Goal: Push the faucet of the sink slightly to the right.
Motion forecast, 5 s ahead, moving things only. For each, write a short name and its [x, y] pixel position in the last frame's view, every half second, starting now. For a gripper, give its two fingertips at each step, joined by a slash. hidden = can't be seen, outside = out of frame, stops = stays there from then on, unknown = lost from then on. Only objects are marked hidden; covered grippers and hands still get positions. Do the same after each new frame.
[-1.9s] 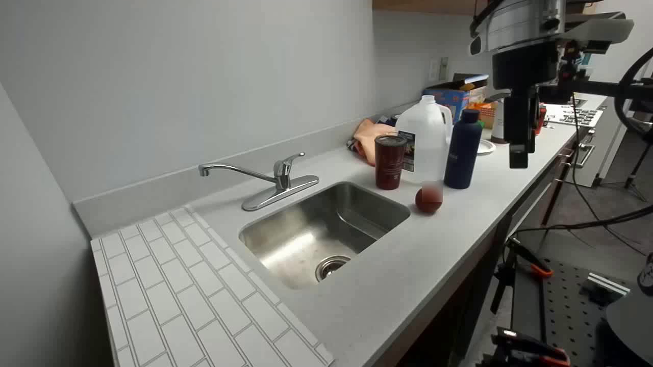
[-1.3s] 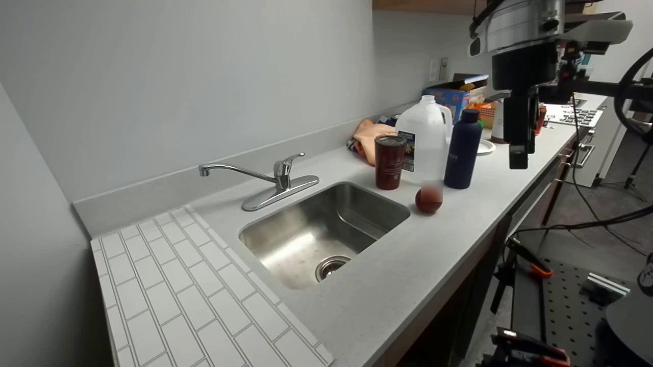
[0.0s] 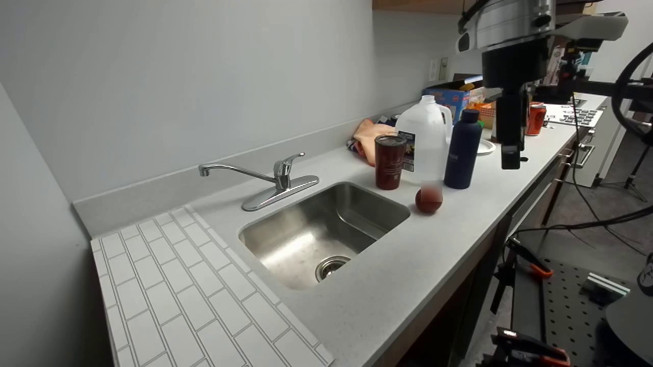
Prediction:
gripper: [515, 149]/[510, 166] [447, 134]/[442, 153] [363, 117]/[348, 133] [329, 108]/[311, 123] [326, 105]/[305, 119] [279, 98]/[251, 108] [227, 118]/[192, 126] [228, 123]/[193, 131] [233, 127]/[199, 134] [237, 145]/[205, 154] [221, 149]/[187, 157]

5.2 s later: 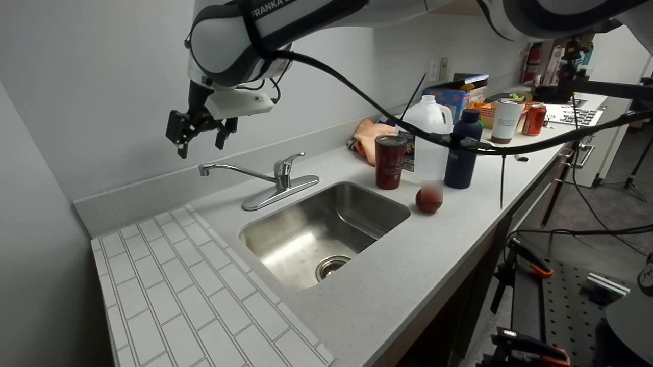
chrome faucet spout: [238, 170] [238, 170] [238, 171] [240, 173] [242, 173] [242, 173] [242, 173] [245, 174] [255, 176] [271, 179] [283, 179]
gripper: [218, 147]/[184, 155] [226, 160]/[195, 170] [227, 163]/[199, 173] [230, 167]/[203, 173] [232, 171]/[206, 178] [208, 173]/[181, 186] [213, 175]/[186, 188] [230, 183]/[203, 195] [243, 191]/[217, 205] [261, 193]/[236, 210] [274, 193]/[250, 213]

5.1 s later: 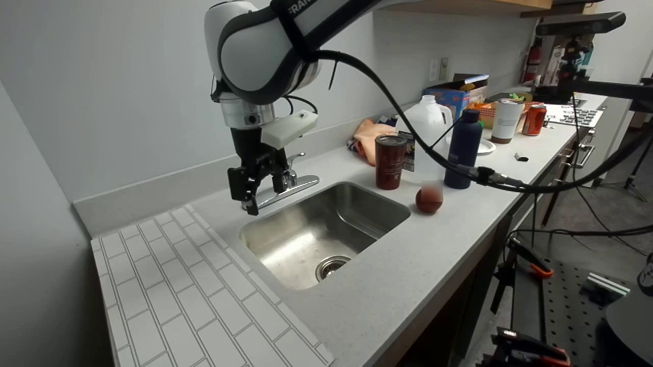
chrome faucet spout: [287, 179] [294, 176] [299, 173] [304, 171] stops
gripper: [278, 191]/[255, 212] [286, 188]/[263, 211] [300, 180]/[278, 202] [307, 174]/[283, 195] [310, 173]/[286, 193] [310, 169]/[285, 188] [319, 149]/[292, 166] [342, 127]/[312, 143] [360, 116]/[329, 131] stops

